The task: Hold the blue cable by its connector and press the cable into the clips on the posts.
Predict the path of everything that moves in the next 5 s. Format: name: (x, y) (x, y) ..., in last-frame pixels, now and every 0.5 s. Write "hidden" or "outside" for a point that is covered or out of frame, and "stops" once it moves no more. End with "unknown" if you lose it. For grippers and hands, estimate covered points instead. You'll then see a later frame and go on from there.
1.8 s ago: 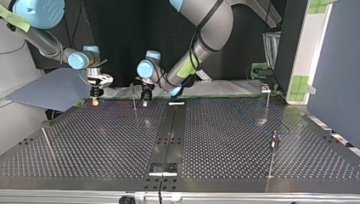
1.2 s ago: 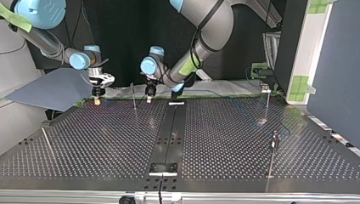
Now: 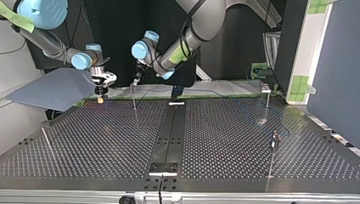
blue cable: (215, 92) (214, 90) (214, 90) (214, 89) (214, 89) (214, 90) (213, 88) (212, 84) stops
robot's left gripper: (137, 83) (134, 83) (134, 82) (136, 81) (137, 81) (139, 80) (138, 82) (137, 75) (144, 60) (137, 62) (128, 65)
robot's right gripper: (104, 99) (103, 99) (104, 99) (105, 98) (105, 98) (106, 92) (108, 83) (110, 79) stops

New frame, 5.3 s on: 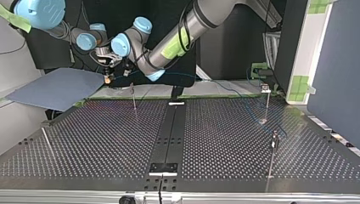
robot's left gripper: (128, 71) (132, 83) (137, 80) (140, 73) (144, 72) (148, 67) (151, 64) (151, 66) (148, 72) stops

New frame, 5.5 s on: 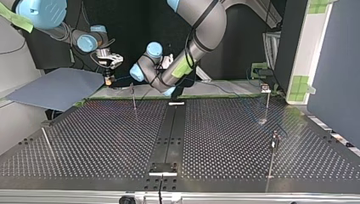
blue cable: (213, 85) (212, 83) (212, 82) (212, 81) (212, 82) (212, 82) (212, 84) (212, 88) (213, 92) (213, 94) (213, 95)
robot's left gripper: (152, 74) (155, 70) (154, 72) (155, 72) (153, 76) (150, 79) (146, 82) (144, 87) (144, 92) (145, 93) (146, 95)
robot's right gripper: (111, 81) (111, 81) (112, 81) (110, 81) (108, 84) (101, 87) (100, 88) stops

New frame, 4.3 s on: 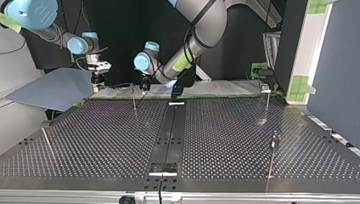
robot's left gripper: (144, 94) (145, 94) (147, 96) (146, 98) (145, 97) (145, 101) (147, 104) (144, 103) (148, 99) (142, 94) (140, 89)
robot's right gripper: (100, 89) (100, 89) (99, 92) (98, 95) (101, 94) (98, 97) (95, 101) (94, 101) (96, 100) stops

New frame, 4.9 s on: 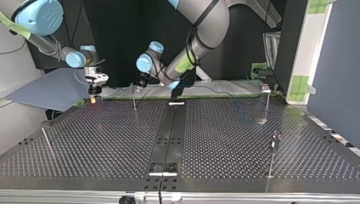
robot's left gripper: (140, 89) (139, 87) (138, 87) (137, 85) (134, 84) (136, 82) (136, 82) (137, 81) (138, 86) (140, 87) (140, 81)

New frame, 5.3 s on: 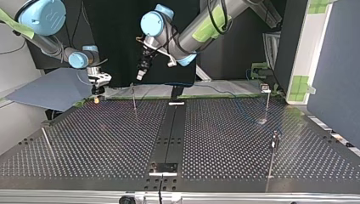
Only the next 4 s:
blue cable: (210, 87) (210, 88) (209, 88) (208, 89) (206, 90) stops
robot's left gripper: (141, 76) (145, 70) (150, 68) (155, 65) (162, 57) stops
robot's right gripper: (101, 100) (100, 99) (98, 99) (95, 99) (90, 104) stops

